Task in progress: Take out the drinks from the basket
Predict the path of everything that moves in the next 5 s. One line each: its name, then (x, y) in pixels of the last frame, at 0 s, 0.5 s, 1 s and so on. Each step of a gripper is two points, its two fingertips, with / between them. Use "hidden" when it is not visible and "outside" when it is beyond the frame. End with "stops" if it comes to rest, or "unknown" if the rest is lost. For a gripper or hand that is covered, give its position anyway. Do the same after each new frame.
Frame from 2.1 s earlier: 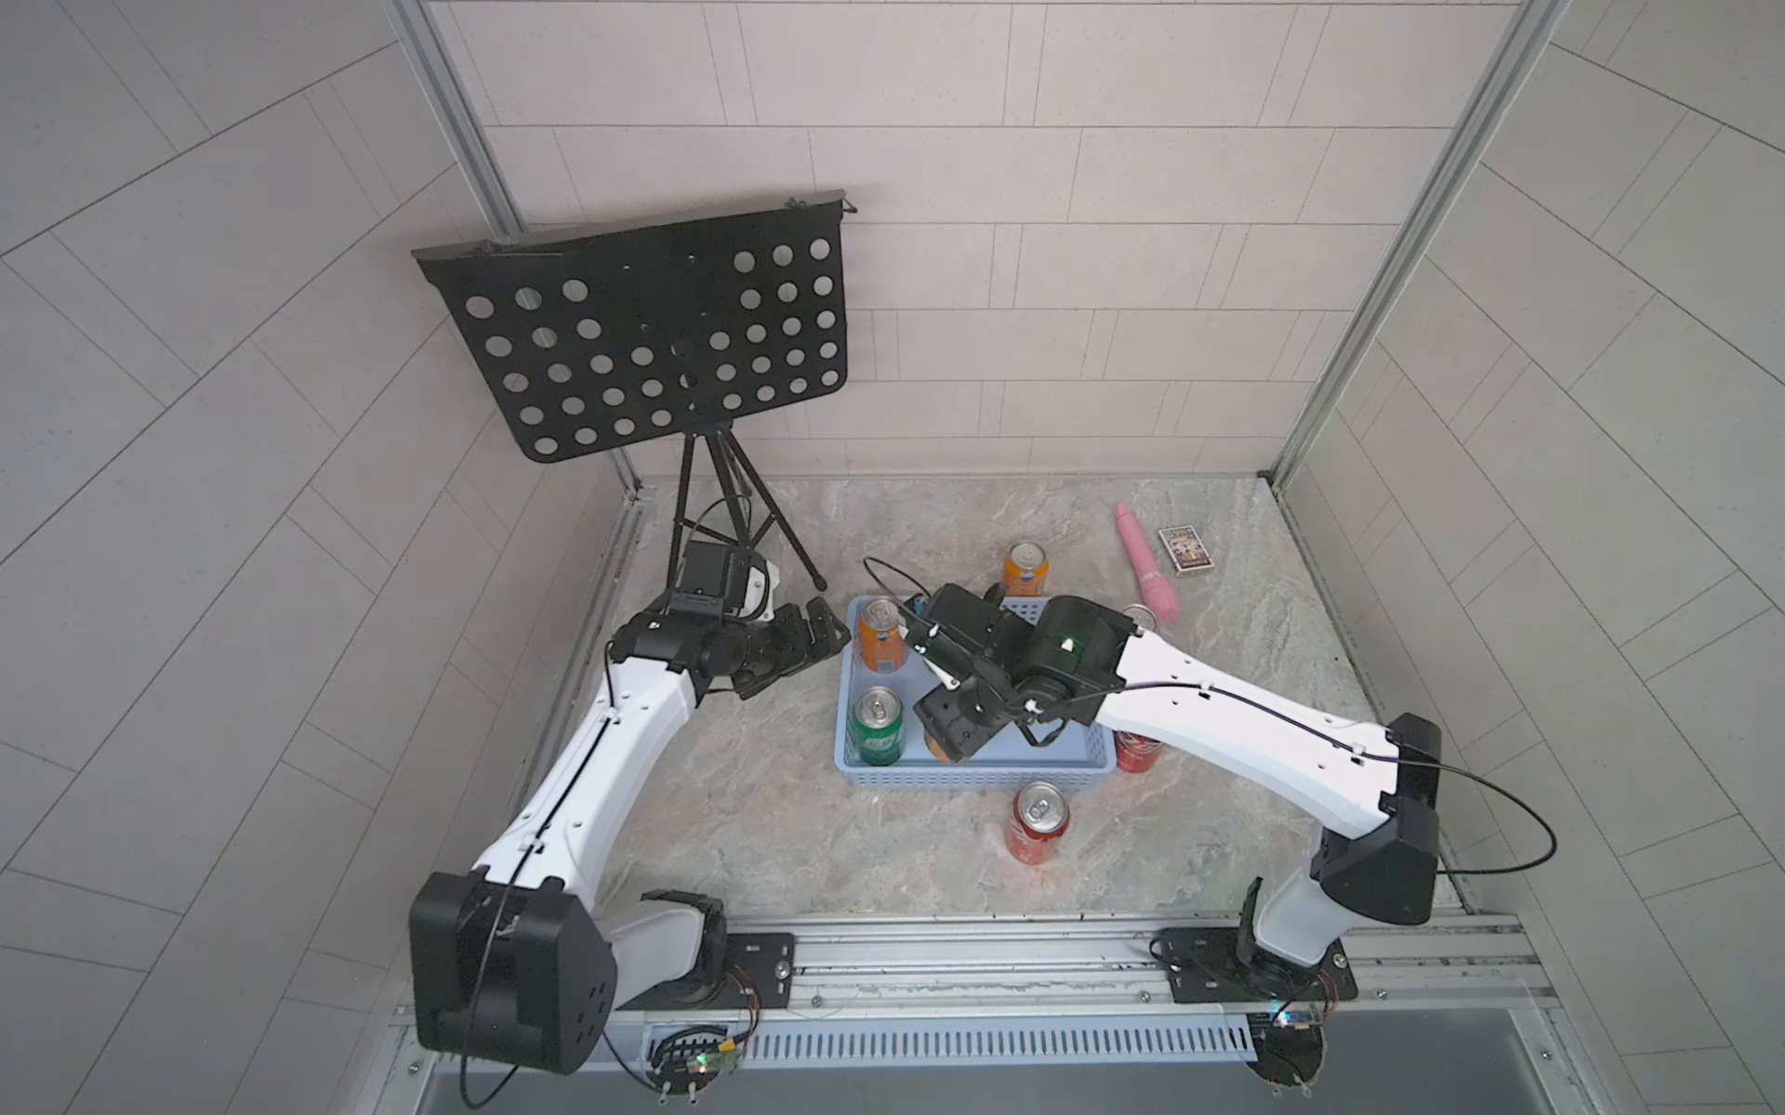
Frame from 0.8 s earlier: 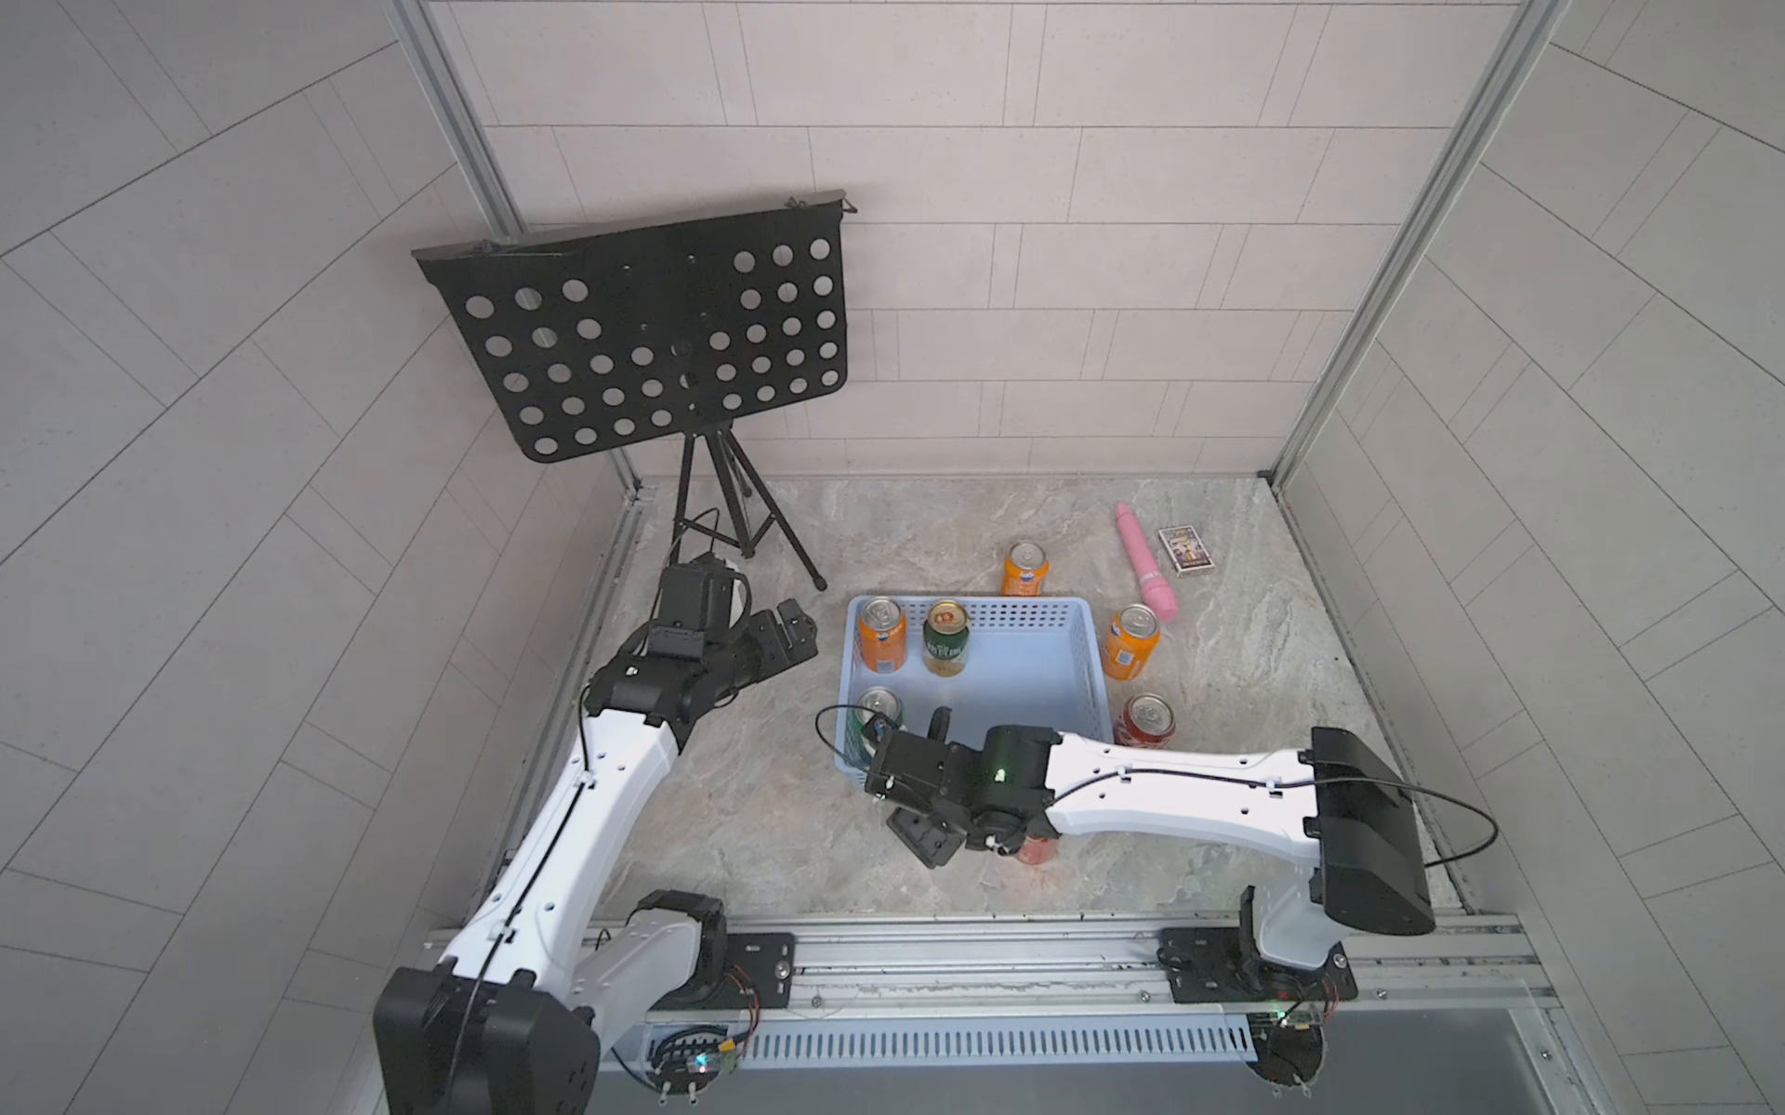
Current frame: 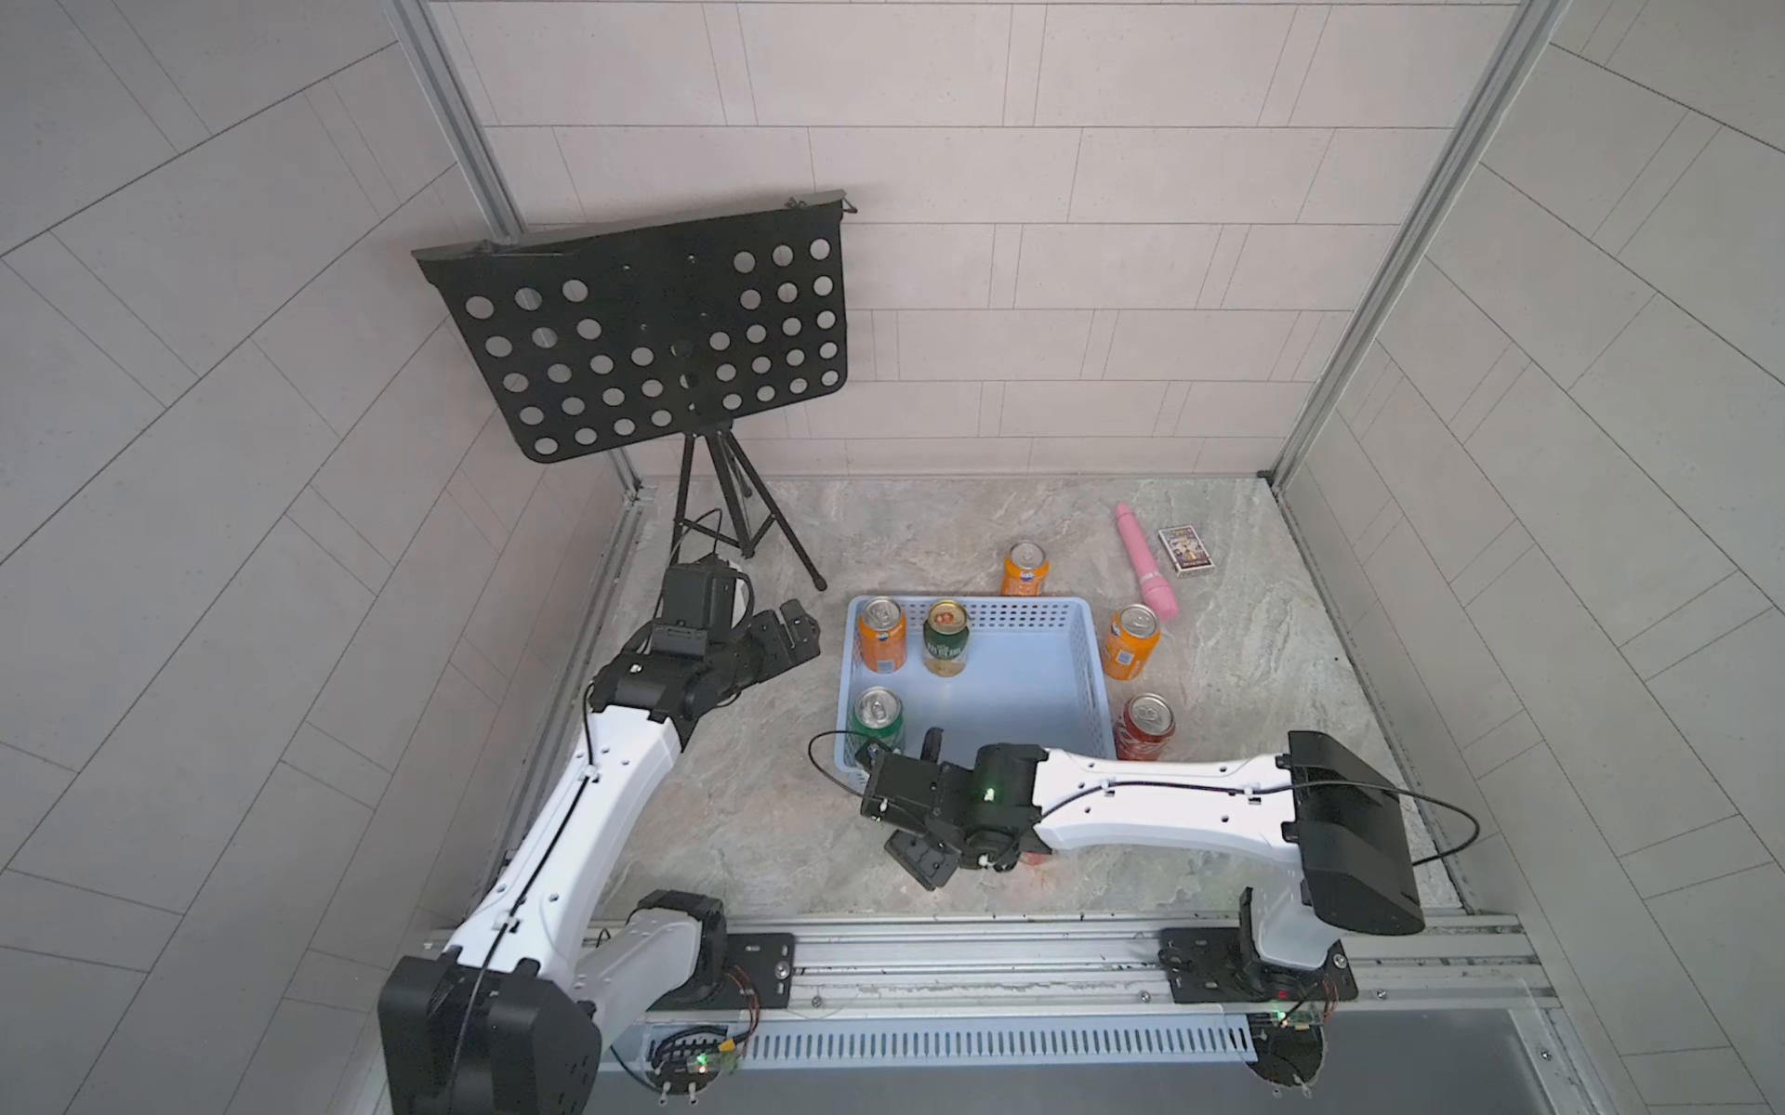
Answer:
green soda can: (879, 725) (879, 725) (879, 725) (879, 725) (879, 725) (879, 725) (879, 725) (881, 718) (881, 690) (866, 651) (829, 646)
left gripper: (817, 638)/(795, 599) (823, 638)/(800, 599) (819, 624)/(797, 586) (817, 607)/(790, 571) (784, 622)/(751, 588) (786, 622)/(753, 588) (786, 622)/(753, 588) (789, 619)/(753, 588) (785, 602)/(744, 571) (770, 577)/(731, 546) (759, 575)/(720, 544)
right gripper: (892, 847)/(934, 886) (884, 847)/(929, 889) (875, 775)/(917, 819) (867, 661)/(898, 702) (846, 694)/(882, 730) (843, 708)/(884, 744) (844, 711)/(886, 745) (845, 697)/(887, 735) (851, 665)/(890, 704) (844, 626)/(882, 666) (811, 621)/(846, 664)

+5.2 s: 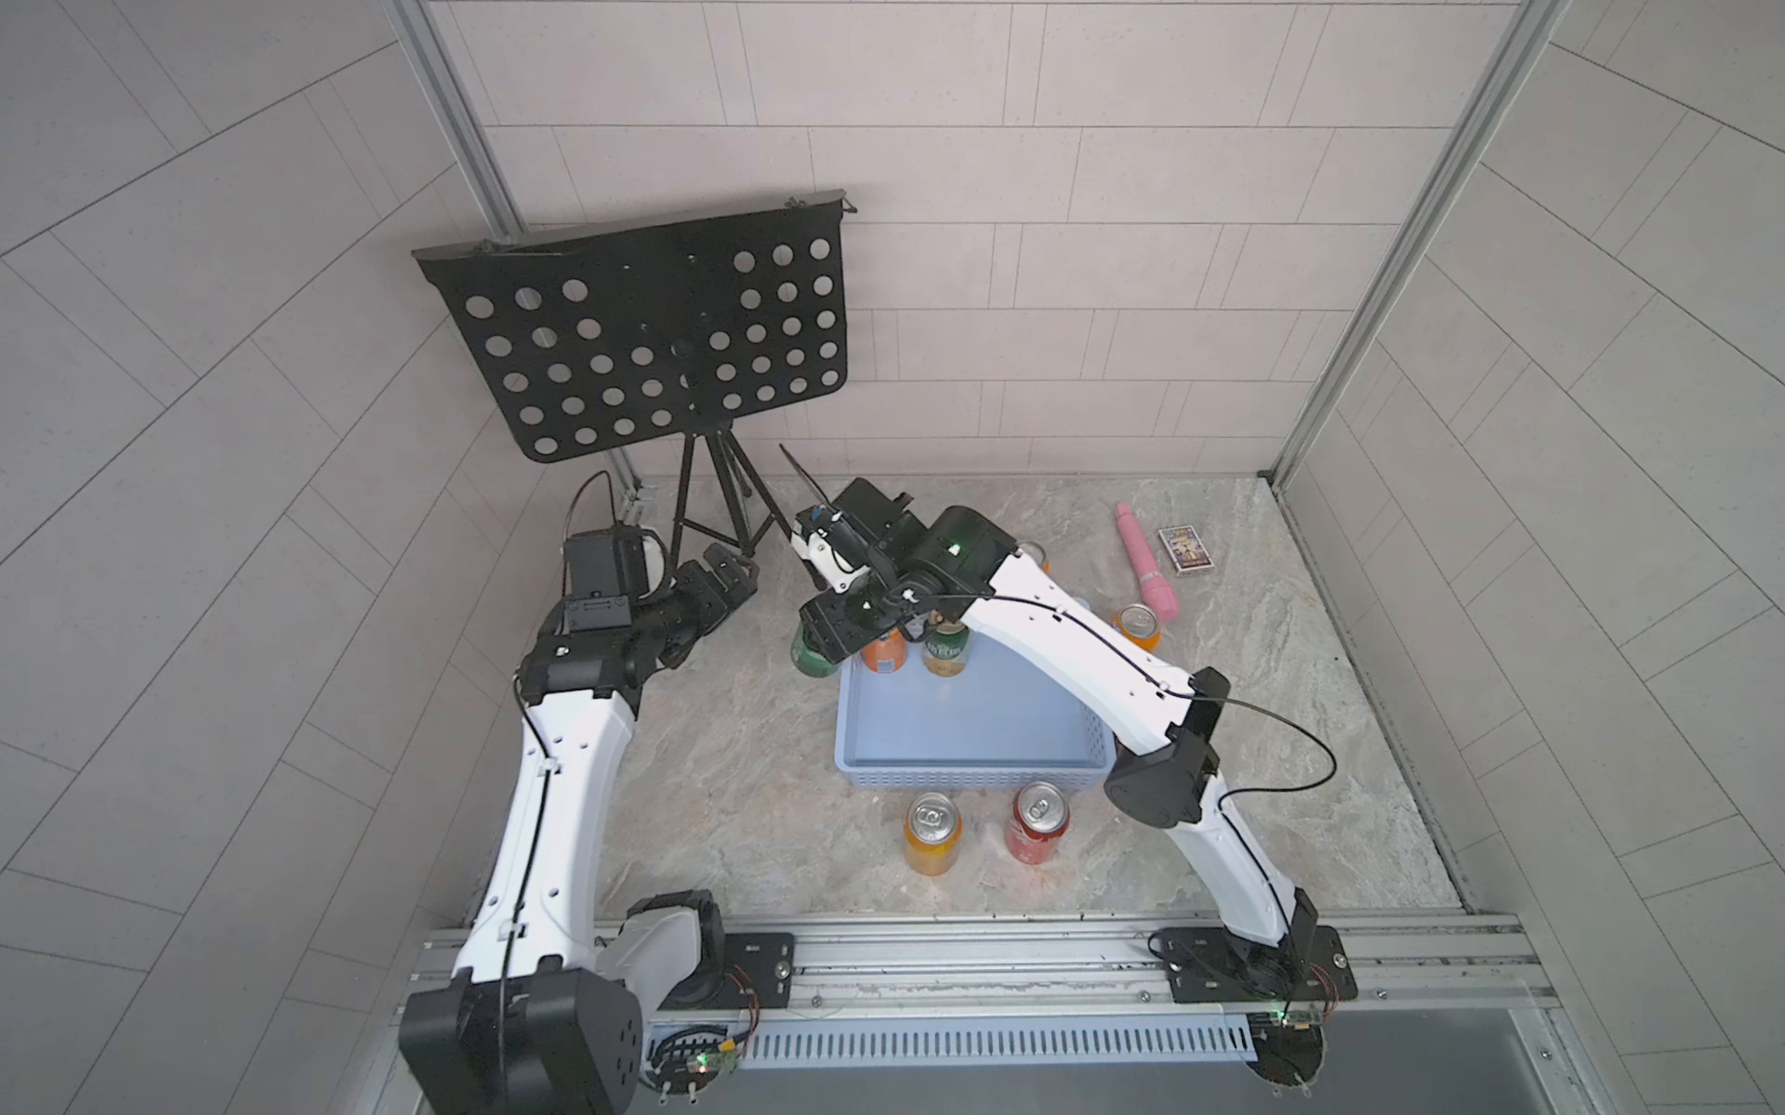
green soda can: (817, 644) (810, 672) (805, 689) stops
green and gold can: (946, 636) (946, 636) (946, 636) (946, 636) (946, 636) (946, 636) (946, 636) (946, 636) (946, 636) (946, 640) (957, 601)
left gripper: (756, 574)/(717, 544) (740, 587)/(700, 558) (743, 592)/(705, 563) (748, 594)/(710, 564) (746, 594)/(705, 566) (744, 588)/(704, 560) (768, 572)/(726, 544) (792, 574)/(753, 544) (792, 574)/(753, 544) (792, 574)/(753, 544) (806, 562)/(764, 531)
right gripper: (800, 619)/(834, 663) (785, 649)/(821, 689) (776, 670)/(813, 710) (773, 691)/(812, 733) (769, 697)/(808, 739) (790, 660)/(826, 702) (872, 567)/(900, 611) (922, 594)/(948, 633) (916, 609)/(950, 647) (915, 613)/(953, 649) (934, 574)/(965, 612)

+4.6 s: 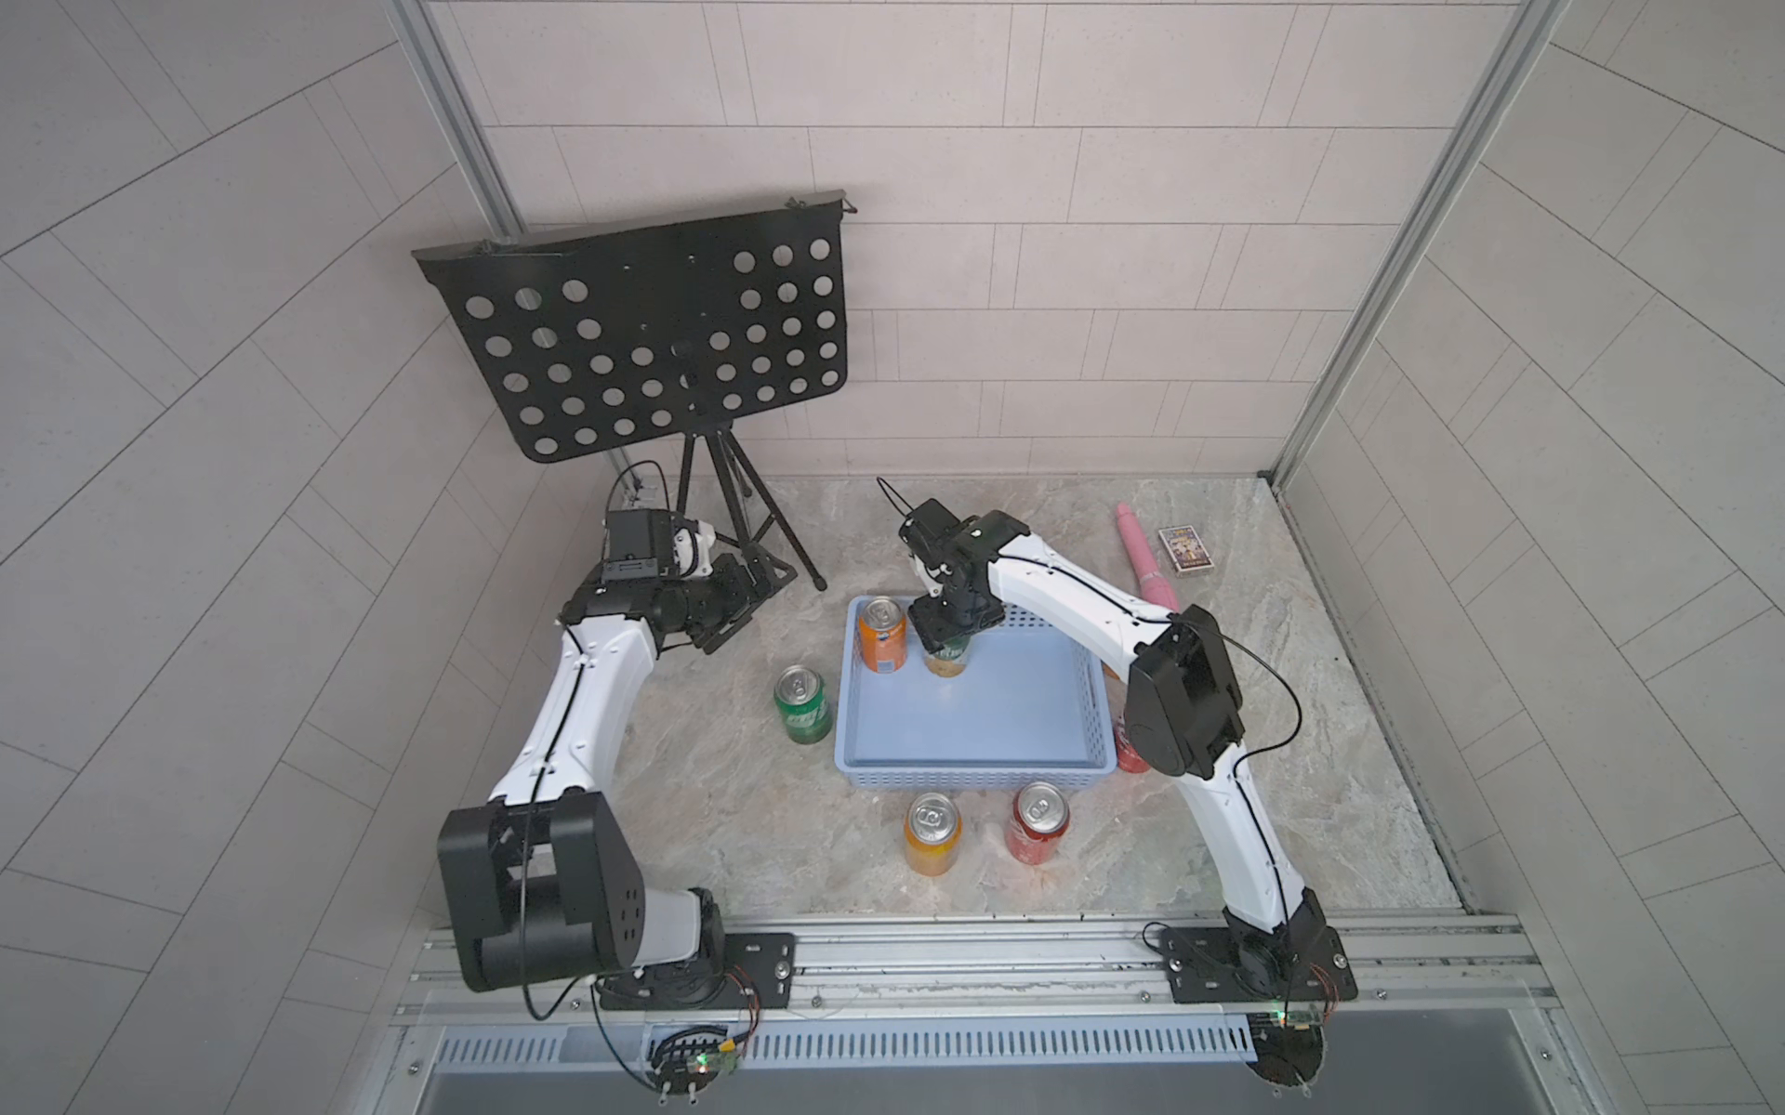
green and gold can: (946, 641) (961, 587) (971, 546) (962, 557) (963, 568) (962, 574) (962, 574) (962, 574) (962, 574) hidden hidden
left gripper: (792, 574)/(753, 544) (811, 557)/(769, 527) (827, 544)/(782, 513) (831, 548)/(784, 516) (831, 551)/(784, 517) (831, 552)/(784, 518) (831, 554)/(784, 520) (831, 556)/(784, 521) (825, 562)/(782, 528) (787, 574)/(754, 541) (786, 576)/(753, 544)
right gripper: (915, 613)/(954, 649) (941, 559)/(969, 598) (958, 518)/(980, 559) (941, 531)/(972, 569) (938, 544)/(970, 581) (934, 552)/(968, 588) (933, 554)/(966, 590) (928, 543)/(958, 583) (922, 498)/(945, 541) (871, 574)/(900, 617) (853, 603)/(887, 644)

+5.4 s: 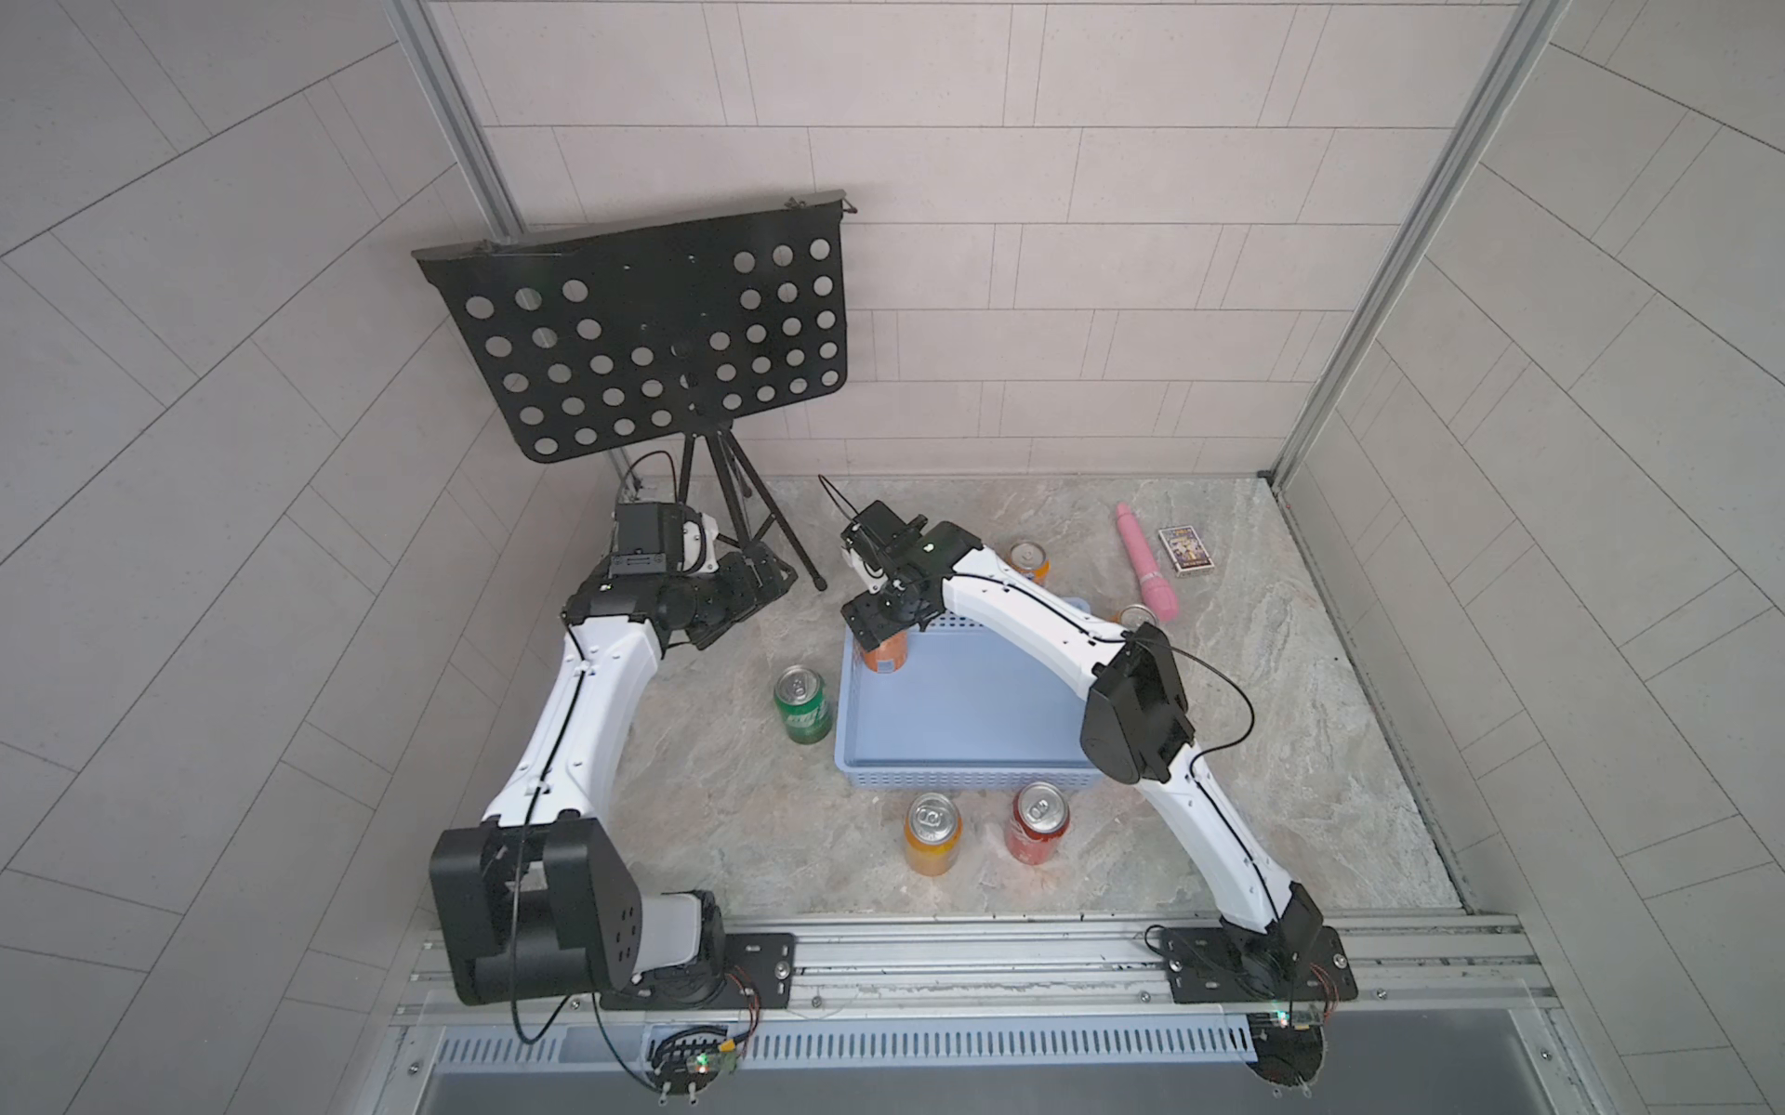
orange soda can: (881, 633) (887, 634) (897, 638) (881, 633) (841, 692) hidden hidden (800, 772) stops
left gripper: (795, 574)/(759, 544) (795, 574)/(759, 543) (794, 571)/(758, 541) (788, 571)/(753, 541) (757, 563)/(721, 532) (735, 564)/(699, 533) (717, 569)/(680, 538) (720, 569)/(683, 538) (723, 571)/(685, 540) (712, 584)/(679, 550) (721, 619)/(688, 580)
right gripper: (848, 610)/(884, 649) (853, 612)/(889, 650) (861, 612)/(897, 650) (849, 608)/(884, 652) (808, 677)/(847, 721) (782, 730)/(822, 771) (759, 778)/(800, 814) (756, 783)/(798, 820) (748, 779)/(793, 818) (844, 704)/(881, 753) (1072, 649)/(1108, 675)

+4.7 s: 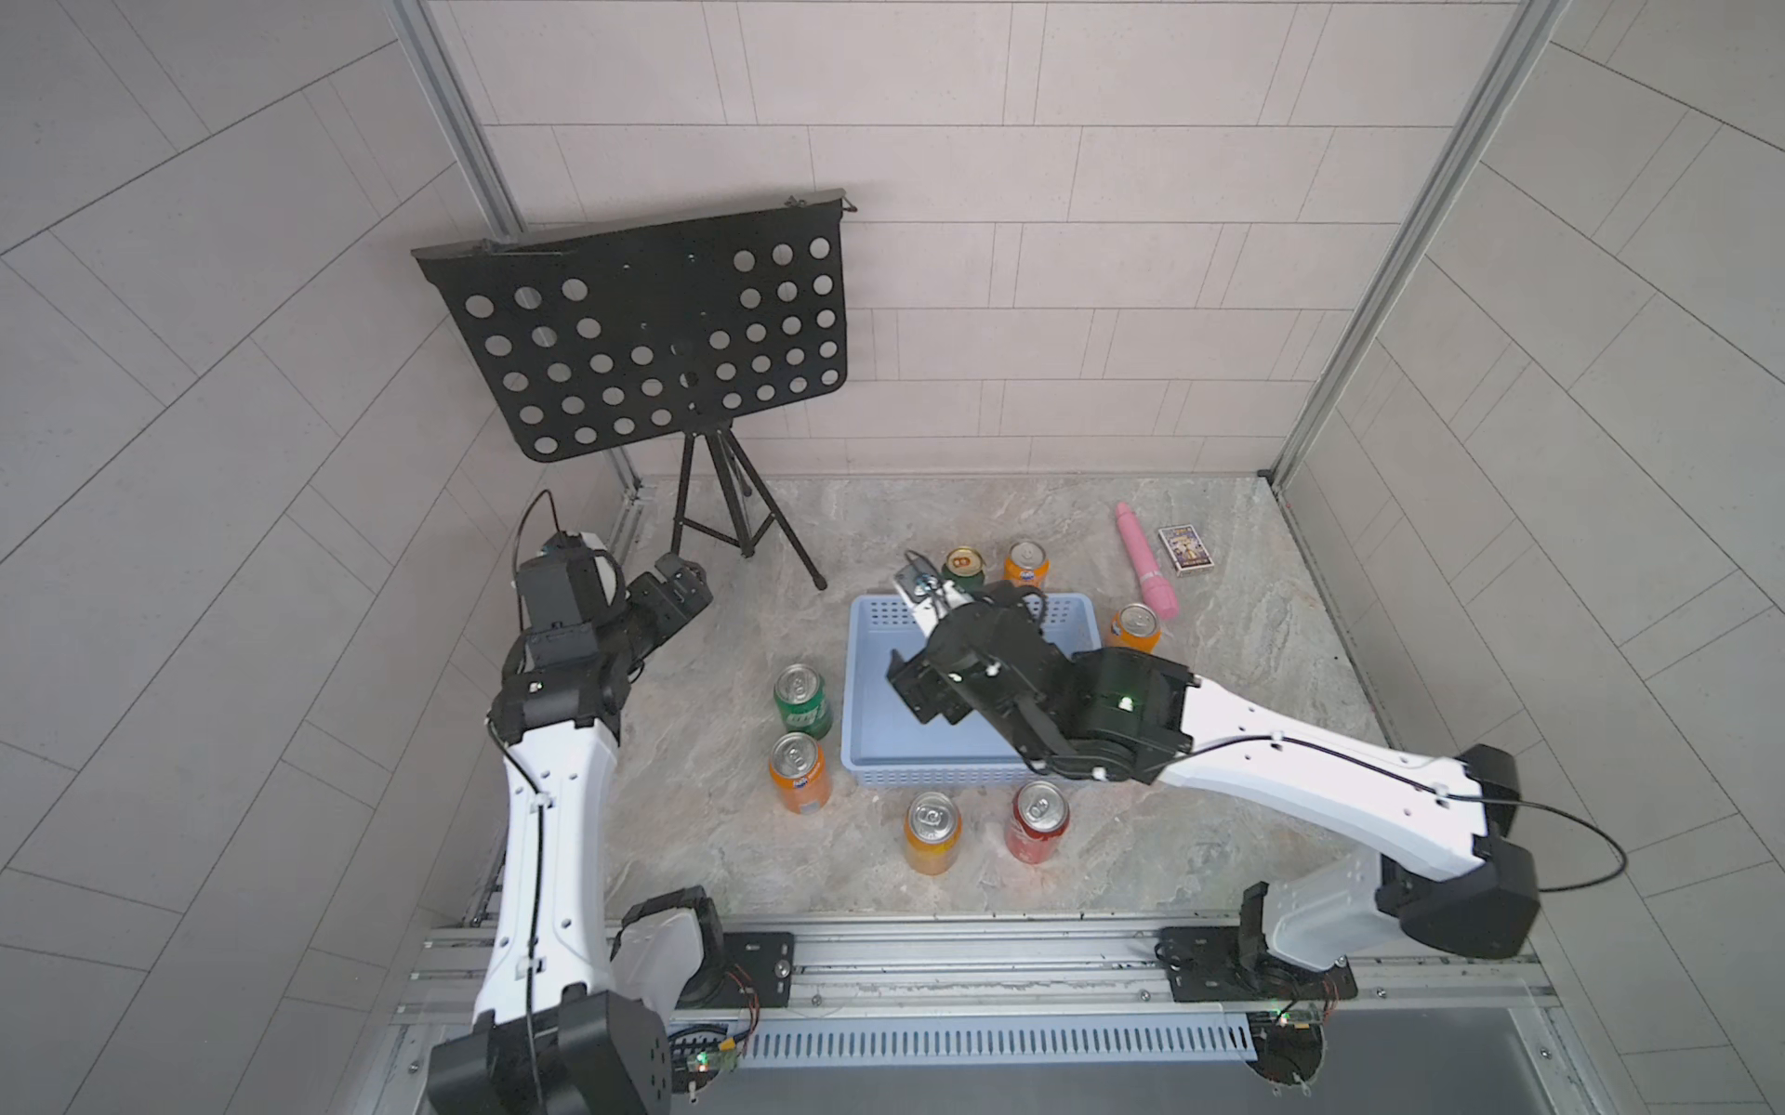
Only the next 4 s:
left gripper: (706, 591)/(675, 555) (731, 638)/(697, 597) (731, 633)/(669, 610) (726, 633)/(662, 615) (740, 632)/(668, 625) (759, 630)/(678, 636) stops
right gripper: (892, 669)/(926, 722) (1191, 636)/(1230, 644) (1224, 636)/(1356, 675) (1213, 645)/(1337, 677) (1188, 649)/(1300, 675) (1160, 652)/(1258, 672) (1166, 641)/(1266, 658) stops

